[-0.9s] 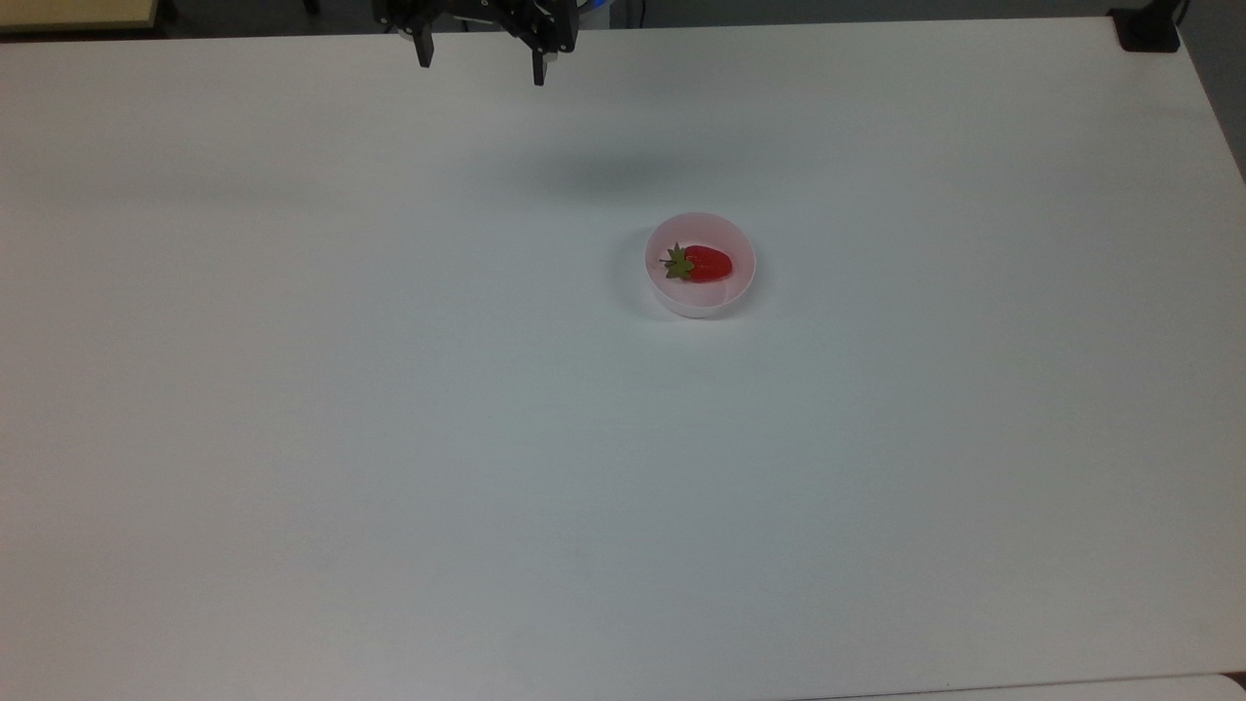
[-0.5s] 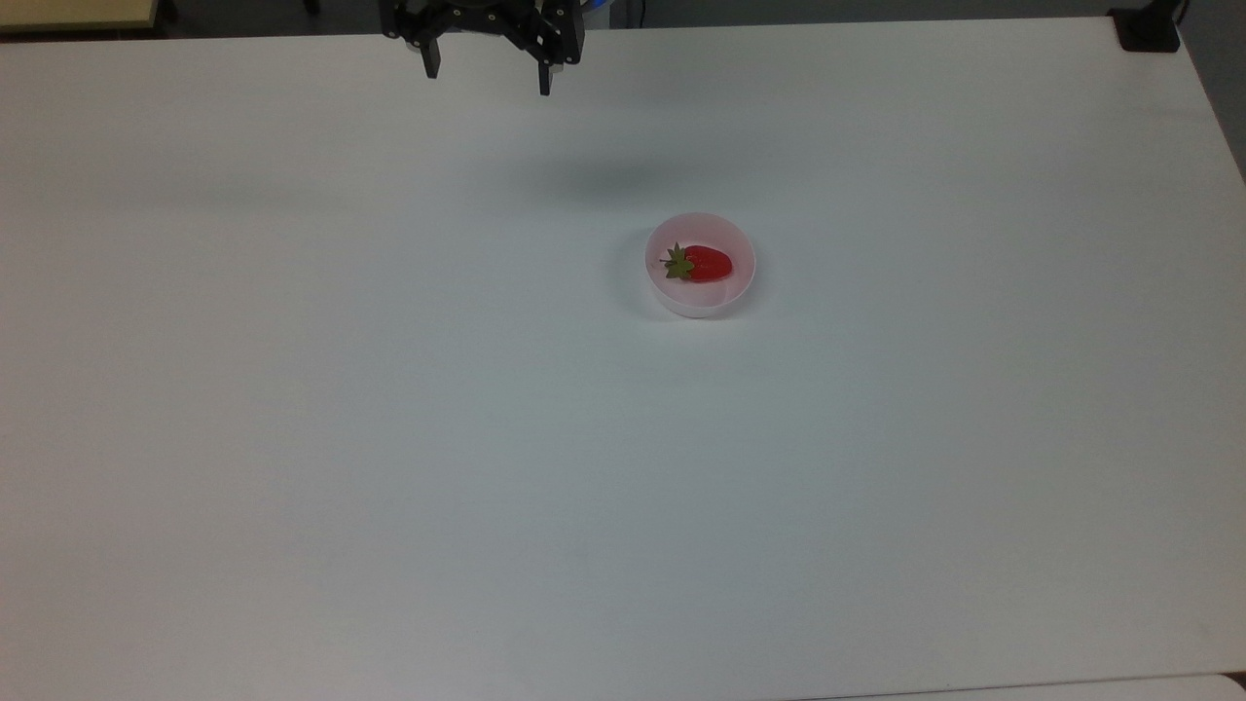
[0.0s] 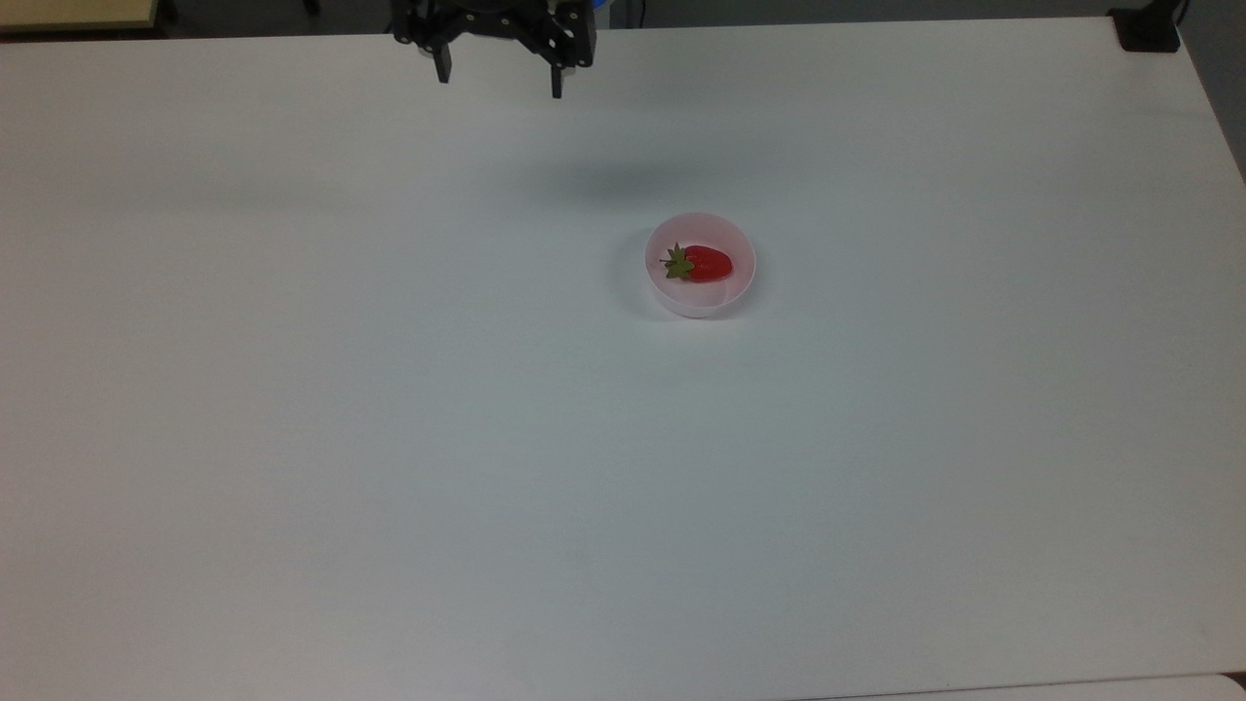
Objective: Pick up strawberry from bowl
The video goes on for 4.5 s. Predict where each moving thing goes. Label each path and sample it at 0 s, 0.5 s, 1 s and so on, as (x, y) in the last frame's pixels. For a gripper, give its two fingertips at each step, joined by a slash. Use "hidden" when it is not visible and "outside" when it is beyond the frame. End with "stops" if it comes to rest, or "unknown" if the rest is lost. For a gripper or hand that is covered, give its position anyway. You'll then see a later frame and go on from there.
red toy strawberry: (699, 263) (699, 263) (699, 263) (699, 263) (697, 264) (694, 254) (639, 253) (505, 293) (500, 314) (490, 324)
gripper: (451, 79)/(553, 92) (568, 139)/(663, 156) (646, 192)/(713, 224) (679, 235)/(727, 269) (683, 249)/(726, 281) (688, 257)/(719, 279) (627, 243)/(666, 257) (486, 289)/(527, 296) (460, 295)/(518, 306) (448, 238)/(542, 256)

